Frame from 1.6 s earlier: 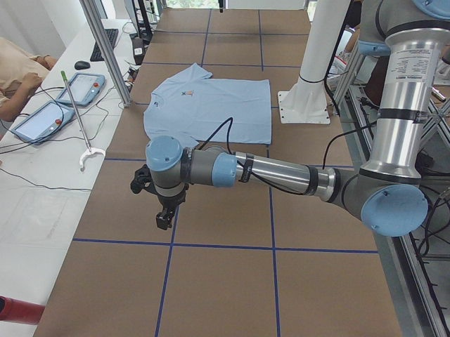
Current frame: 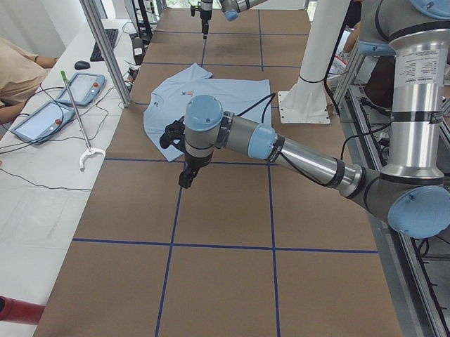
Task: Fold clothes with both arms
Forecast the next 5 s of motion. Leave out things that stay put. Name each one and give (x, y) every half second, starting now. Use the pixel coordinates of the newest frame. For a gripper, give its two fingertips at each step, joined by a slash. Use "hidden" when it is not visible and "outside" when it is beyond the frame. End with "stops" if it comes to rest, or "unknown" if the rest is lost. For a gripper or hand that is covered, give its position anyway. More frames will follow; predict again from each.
robot's left gripper: (188, 185)/(202, 164) (197, 171)/(212, 150) (197, 170)/(212, 149) (197, 168)/(213, 148) (198, 168)/(213, 148) (198, 167)/(213, 147) (200, 166)/(215, 146) (200, 166)/(215, 146) (194, 172)/(208, 150) (173, 166)/(183, 143) (162, 149)/(171, 131)
robot's right gripper: (205, 39)/(204, 33) (193, 57)/(195, 51) (191, 62)/(195, 58) (193, 67)/(197, 63) (193, 68)/(195, 66) (193, 72)/(193, 72) (186, 79)/(186, 79) (183, 84)/(184, 84) (180, 85)/(187, 82) (175, 72)/(183, 70) (174, 48)/(180, 47)

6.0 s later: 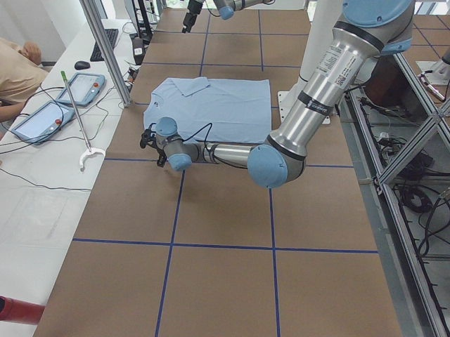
robot's left gripper: (162, 164)/(167, 153) (163, 162)/(166, 153) (164, 161)/(168, 153) (165, 161)/(168, 153) (167, 161)/(170, 154) (169, 161)/(172, 154) (172, 152)/(173, 152) (178, 137)/(178, 137) (178, 124)/(178, 123) (173, 120)/(174, 117) (188, 112)/(188, 99)

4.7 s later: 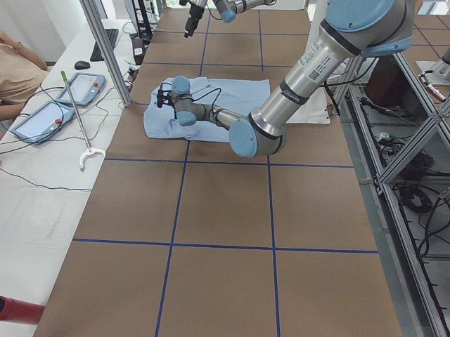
robot's left gripper: (177, 115)/(177, 111) (196, 109)/(196, 93) (212, 103)/(212, 87) (215, 107)/(215, 89) (215, 108)/(215, 90) (214, 109)/(214, 92) stops
robot's right gripper: (186, 38)/(190, 37) (193, 41)/(198, 41) (222, 64)/(227, 62) (246, 80)/(252, 76) (256, 83)/(262, 78) (260, 84)/(265, 79) (263, 84)/(267, 79) (265, 84)/(269, 80) (266, 84)/(269, 80) (266, 83)/(269, 80) (268, 81)/(268, 81)

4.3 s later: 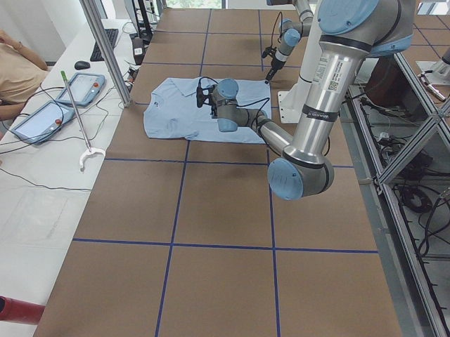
robot's left gripper: (211, 114)/(211, 96) (211, 114)/(211, 97) (221, 111)/(219, 95) (241, 127)/(237, 113) (257, 140)/(253, 126) (269, 144)/(264, 133) (272, 143)/(270, 140) (272, 139)/(272, 138) (273, 137)/(273, 137) (274, 127)/(274, 127) (278, 127)/(278, 127)
robot's right gripper: (266, 84)/(269, 80) (267, 82)/(268, 81) (268, 79)/(268, 79) (267, 78)/(267, 78) (267, 78)/(267, 78) (267, 78)/(267, 78) (267, 78)/(267, 78) (267, 78)/(267, 78) (266, 78)/(267, 78) (266, 74)/(267, 74) (269, 70)/(269, 70)

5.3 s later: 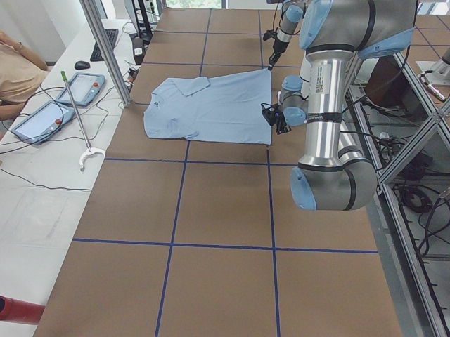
light blue t-shirt: (210, 108) (210, 108) (210, 108) (210, 108) (210, 107) (214, 106) (215, 104) (209, 104) (203, 105) (198, 104) (193, 104)
robot's left gripper: (277, 135)/(277, 135) (274, 142)/(270, 137) (270, 144)/(267, 140) (270, 144)/(266, 139) (266, 139)/(265, 138) (266, 131)/(266, 131) (274, 117)/(274, 117) (264, 110)/(264, 110) (225, 110)/(225, 110) (195, 117)/(195, 117) (172, 118)/(172, 118)
robot's right gripper: (269, 70)/(269, 70) (269, 71)/(269, 70) (269, 71)/(269, 71) (269, 71)/(269, 71) (269, 71)/(269, 71) (269, 71)/(269, 71) (274, 62)/(274, 62) (263, 61)/(263, 60) (224, 60)/(224, 60) (191, 60)/(191, 60) (175, 67)/(175, 67)

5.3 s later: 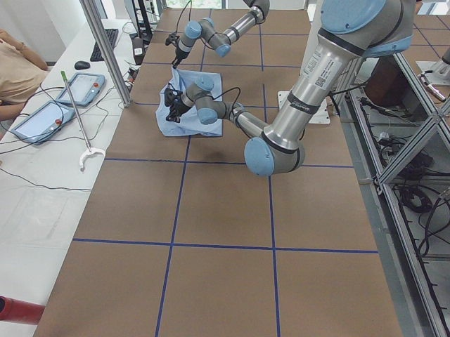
light blue t-shirt: (190, 104) (188, 106) (186, 108) (186, 108) (186, 108) (189, 107) (209, 98) (229, 89) (234, 91) stops
robot's left gripper: (166, 121)/(166, 121) (158, 127)/(158, 127) (160, 131)/(160, 118) (164, 129)/(165, 114) (164, 130)/(166, 114) (165, 130)/(166, 114) (165, 129)/(167, 114) (168, 123)/(170, 107) (194, 112)/(193, 96) (221, 116)/(218, 104) (235, 120)/(232, 111)
robot's right gripper: (175, 68)/(175, 68) (175, 69)/(175, 69) (183, 74)/(186, 70) (206, 77)/(210, 74) (212, 78)/(215, 75) (213, 77)/(213, 77) (235, 66)/(235, 66) (274, 66)/(274, 66) (271, 66)/(274, 63) (237, 65)/(244, 62) (220, 70)/(227, 66)

